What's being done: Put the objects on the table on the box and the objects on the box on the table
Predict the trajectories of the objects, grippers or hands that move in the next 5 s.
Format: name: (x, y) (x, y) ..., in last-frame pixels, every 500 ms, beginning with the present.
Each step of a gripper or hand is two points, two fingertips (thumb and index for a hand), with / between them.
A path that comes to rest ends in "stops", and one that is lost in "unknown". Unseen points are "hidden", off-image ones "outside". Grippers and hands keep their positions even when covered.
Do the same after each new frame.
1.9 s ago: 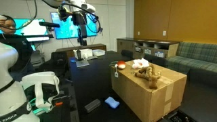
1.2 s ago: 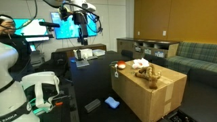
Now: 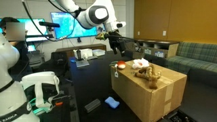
brown plush moose: (149, 76) (149, 76) (149, 76) (149, 76) (153, 77) (154, 78) (152, 79) (151, 79) (141, 80) (123, 83) (114, 98)
operator's hand: (24, 32)/(27, 32) (23, 41)/(27, 42) (25, 41)/(29, 43) (28, 44)/(32, 45) (27, 45)/(31, 46) (25, 44)/(29, 45) (23, 42)/(27, 43) outside outside outside outside
gripper: (124, 56)/(117, 54) (134, 62)/(126, 61) (141, 63)/(132, 63) (144, 67)/(134, 68) (150, 76)/(140, 75) (151, 78)/(142, 77) (145, 80)/(143, 80) (142, 79)/(141, 79) (137, 72)/(136, 71) (125, 71)/(124, 71) (115, 87)/(115, 86)

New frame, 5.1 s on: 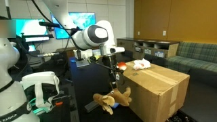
brown plush moose: (113, 100) (114, 112) (114, 119) (114, 119) (114, 119) (114, 119) (114, 119) (114, 119) hidden hidden hidden
gripper: (115, 88)/(115, 87) (117, 93)/(116, 91) (117, 95)/(117, 89) (121, 119)/(119, 106) outside/(108, 120) outside outside outside outside outside outside

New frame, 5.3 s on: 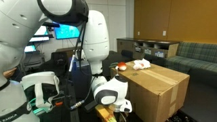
brown plush moose: (114, 115) (115, 111) stops
white cloth: hidden (114, 121) (116, 120) (116, 120) (116, 120) (116, 120) (116, 120) (116, 120) (117, 121) (120, 119) (127, 110)
operator's hand: (13, 69)/(17, 68) (15, 67)/(19, 66) (15, 67)/(19, 66) outside outside (6, 72)/(9, 72) (7, 73)/(10, 73) (8, 74)/(12, 75) outside outside outside
gripper: outside outside/(106, 115) (116, 121)/(107, 113) (117, 121)/(108, 113) outside/(114, 115) outside outside outside outside outside (132, 111)/(130, 110)

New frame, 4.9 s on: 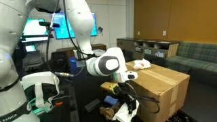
white cloth: (126, 113) (132, 92) (139, 72) (140, 71) (140, 74) (141, 74) (143, 76) stops
operator's hand: outside outside (20, 29)/(23, 29) (23, 40)/(27, 41) (23, 41)/(27, 43) (21, 31)/(24, 31) (29, 30)/(33, 30) (38, 36)/(43, 37) (45, 38)/(49, 39) (47, 38)/(51, 39) (48, 39)/(53, 40)
gripper: (131, 115)/(128, 114) (139, 87)/(137, 87) (141, 65)/(140, 64) (141, 67)/(140, 66) (141, 77)/(141, 76) (141, 72)/(141, 69) (136, 57)/(135, 54) (125, 54)/(123, 52) (127, 59)/(123, 57) (135, 61)/(130, 60) (143, 60)/(137, 60)

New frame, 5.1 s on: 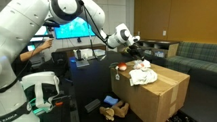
white and pink plush toy: (142, 64) (142, 65) (141, 65) (137, 63) (130, 55) (117, 55) (103, 63) (93, 76) (88, 81) (90, 80) (92, 80)
operator's hand: (48, 40)/(53, 40) (48, 42)/(52, 43) (46, 40)/(51, 40) (43, 37)/(47, 38) outside outside (22, 44)/(26, 45) (27, 51)/(31, 51) (32, 53)/(36, 53) (35, 52)/(39, 53) (38, 52)/(42, 52)
gripper: (144, 61)/(138, 60) (147, 65)/(141, 65) (146, 65)/(142, 65) (142, 63)/(141, 63) (134, 54)/(133, 54) (119, 52)/(118, 52) (105, 64)/(105, 64) (96, 79)/(95, 78) (90, 83)/(89, 83) (87, 81)/(87, 81) (92, 79)/(92, 79)

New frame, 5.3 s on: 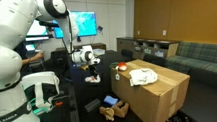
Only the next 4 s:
white and pink plush toy: (93, 79) (94, 84) stops
operator's hand: (40, 52)/(44, 52) (37, 51)/(41, 51) (31, 53)/(35, 53) (28, 56)/(32, 57) (27, 60)/(31, 61) (28, 62)/(32, 63) (28, 64)/(33, 65) (30, 65)/(34, 66) (31, 66)/(35, 67)
gripper: (96, 80)/(95, 79) (99, 80)/(96, 78) (104, 82)/(100, 79) (107, 87)/(104, 83) (106, 91)/(104, 87) (106, 96)/(106, 91) (105, 100)/(106, 94) (104, 101)/(106, 95) (107, 101)/(109, 95)

